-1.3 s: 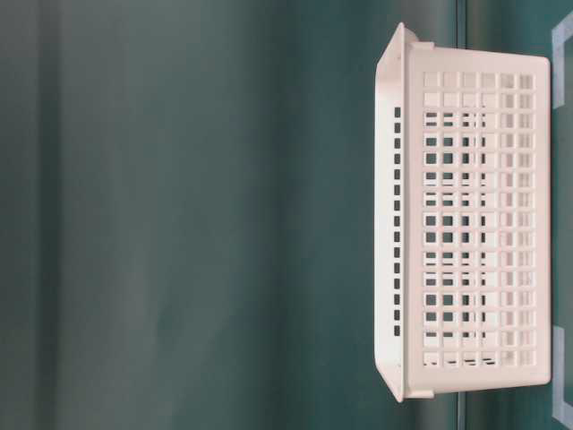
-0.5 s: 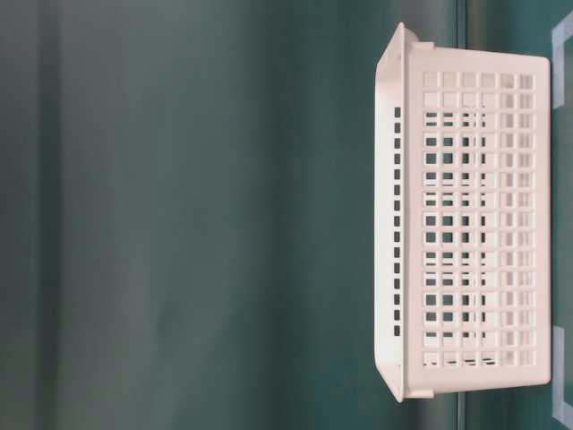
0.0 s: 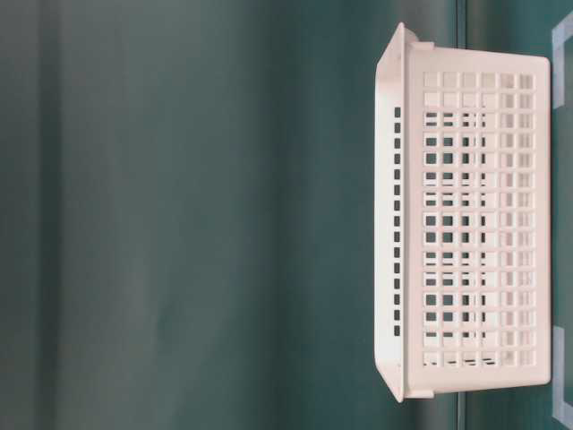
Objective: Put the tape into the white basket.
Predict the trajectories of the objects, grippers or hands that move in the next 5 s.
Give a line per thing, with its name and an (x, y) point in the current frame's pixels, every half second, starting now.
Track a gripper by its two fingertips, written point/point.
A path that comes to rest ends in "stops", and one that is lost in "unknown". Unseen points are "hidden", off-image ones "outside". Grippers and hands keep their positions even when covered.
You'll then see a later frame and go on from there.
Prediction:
robot's right gripper: outside outside outside/(197, 11) (218, 32)/(236, 73) (291, 110)/(302, 126) (382, 174)/(372, 173) (428, 245)/(407, 228) (437, 266)/(417, 240) (500, 296)/(469, 253) (565, 310)/(512, 262) outside/(558, 276)

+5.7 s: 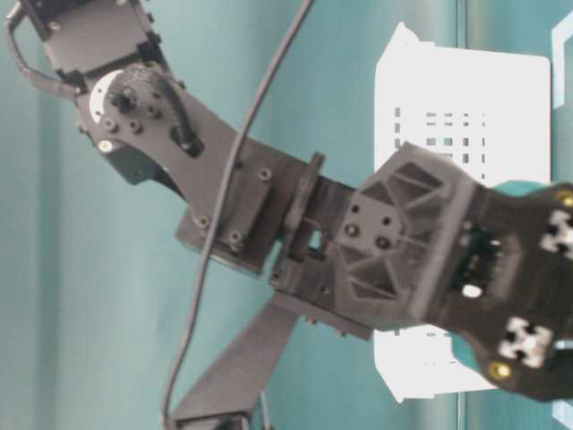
teal tape roll: hidden hidden hidden hidden hidden hidden hidden hidden (462, 343) (434, 317) (388, 290)
robot's right gripper: outside outside outside outside outside outside outside outside (477, 387)/(441, 338) (450, 355)/(417, 314) (392, 311)/(370, 281)

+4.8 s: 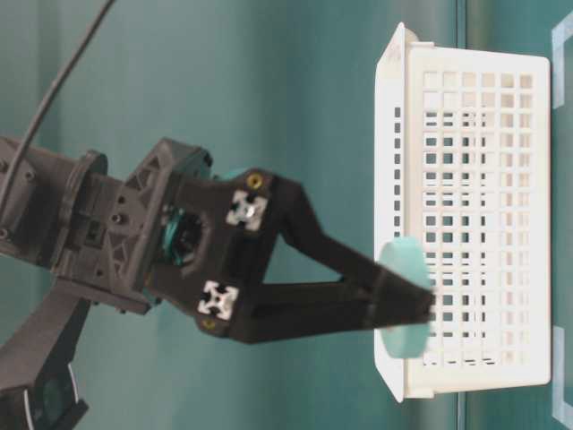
teal tape roll: (404, 297) (365, 278) (342, 245) (405, 237) (468, 229) (494, 226) (511, 225) stops
robot's right gripper: (423, 321)/(395, 286) (377, 295)/(358, 270) (352, 258)/(337, 239) (344, 245)/(330, 228) (347, 251)/(326, 228) (347, 249)/(327, 227) (322, 280)/(306, 261) (323, 305)/(310, 280) (249, 247)/(249, 233) (184, 170)/(198, 177) (193, 60)/(214, 88)

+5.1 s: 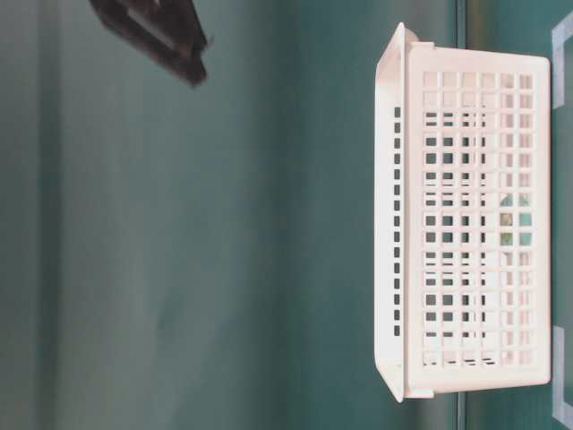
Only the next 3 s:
robot's right gripper: (196, 38)/(217, 71) outside outside outside outside outside outside

